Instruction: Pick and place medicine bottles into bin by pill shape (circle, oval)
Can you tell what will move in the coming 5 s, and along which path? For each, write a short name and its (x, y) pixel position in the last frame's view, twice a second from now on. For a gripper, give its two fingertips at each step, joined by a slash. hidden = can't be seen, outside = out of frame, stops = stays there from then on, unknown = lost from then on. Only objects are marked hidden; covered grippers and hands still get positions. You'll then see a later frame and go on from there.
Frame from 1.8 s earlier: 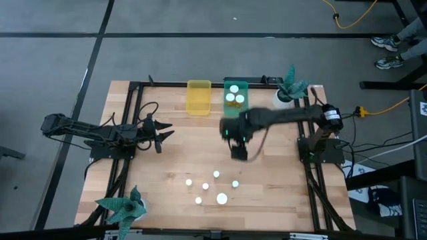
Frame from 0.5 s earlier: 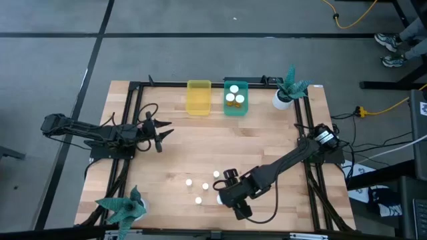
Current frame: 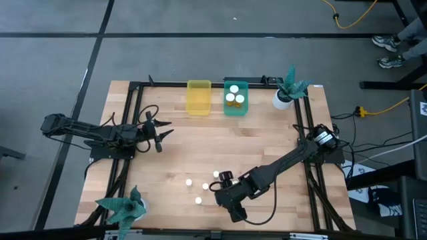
amber bottle with white cap: hidden (222, 198) (222, 198) (222, 198) hidden hidden hidden hidden hidden hidden (252, 99)
robot's right gripper: (223, 207)/(220, 195) (220, 204)/(219, 188) (223, 206)/(220, 191) (229, 202)/(226, 187) (225, 205)/(222, 191) (222, 206)/(218, 192) (221, 205)/(218, 193) (218, 201)/(216, 190) (223, 144)/(227, 134) (234, 104)/(241, 97) (241, 99)/(247, 92)

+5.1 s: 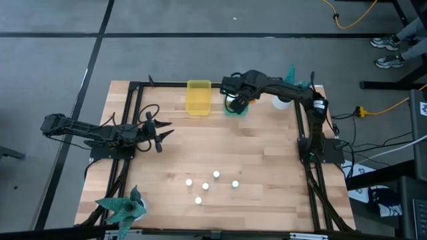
amber bottle with white cap: (252, 99) hidden hidden hidden hidden hidden hidden hidden (240, 107) stops
robot's right gripper: (246, 98)/(252, 91) (252, 109)/(258, 103) (233, 104)/(239, 99) (232, 107)/(238, 102) (235, 109)/(242, 104) (235, 109)/(242, 103) (234, 107)/(242, 101) (239, 118)/(246, 111) (252, 151)/(258, 141) (248, 190)/(250, 177) (241, 189)/(242, 179)

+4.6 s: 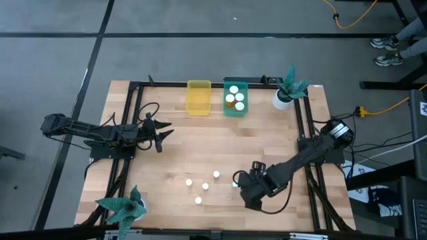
small white bottle: (235, 185) hidden hidden hidden hidden (209, 144) (201, 106) (203, 100) (205, 104) (207, 107) (206, 107)
robot's right gripper: (247, 192)/(249, 180) (240, 188)/(242, 178) (234, 190)/(235, 179) (234, 189)/(234, 179) (231, 184)/(231, 179) (209, 146)/(210, 140) (197, 104)/(198, 99) (202, 98)/(203, 94) (205, 106)/(207, 102) stops

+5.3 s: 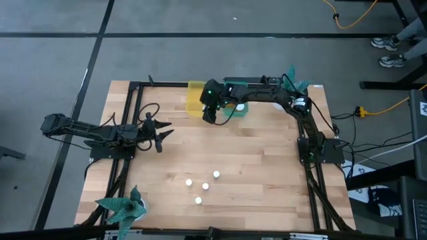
robot's left gripper: (172, 124)/(174, 130) (172, 124)/(174, 130) (172, 124)/(174, 130) (172, 124)/(174, 130) (172, 124)/(174, 130) (172, 124)/(174, 130) (172, 124)/(174, 130) (172, 124)/(174, 130) (177, 123)/(179, 128) (184, 124)/(186, 129) (196, 119)/(198, 124)
robot's right gripper: (204, 111)/(205, 106) (203, 111)/(205, 106) (205, 110)/(206, 105) (206, 109)/(208, 104) (206, 109)/(207, 104) (205, 111)/(207, 106) (204, 112)/(206, 104) (212, 110)/(216, 104) (234, 129)/(236, 122) (257, 135)/(260, 128) (265, 150)/(268, 144)

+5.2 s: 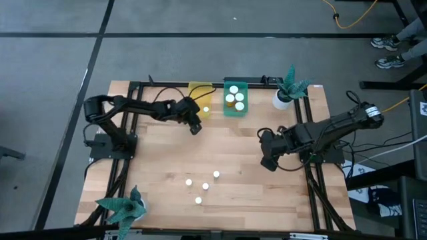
small white bottle: (216, 175) (216, 175) (216, 175) (216, 175) (216, 175) (216, 175) (216, 175) (216, 175) (216, 175) (216, 174) (213, 164)
robot's left gripper: (199, 117)/(201, 121) (200, 113)/(203, 118) (201, 113)/(204, 117) (203, 116)/(206, 121) (203, 130)/(204, 136) (180, 158)/(180, 164) (171, 175)/(172, 181) (170, 181)/(170, 188) stops
robot's right gripper: (265, 153)/(269, 147) (265, 155)/(268, 148) (265, 157)/(268, 151) (266, 161)/(269, 155) (254, 164)/(255, 157) (247, 169)/(247, 162) (242, 177)/(241, 170) (227, 194)/(226, 188) (214, 195)/(214, 188) (213, 187)/(214, 180) (212, 176)/(213, 169)

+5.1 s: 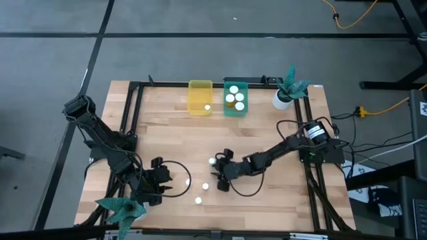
small white bottle: (212, 162) (209, 151) (207, 147) (207, 141) (208, 133) (209, 130) stops
robot's right gripper: (211, 173)/(213, 167) (209, 161)/(211, 155) (207, 152)/(209, 147) (207, 143)/(209, 138) (208, 134)/(211, 129) (214, 148)/(217, 143) (220, 188)/(220, 181) (212, 190)/(213, 183) (210, 191)/(210, 184) (207, 188)/(207, 181) (203, 180)/(203, 173)

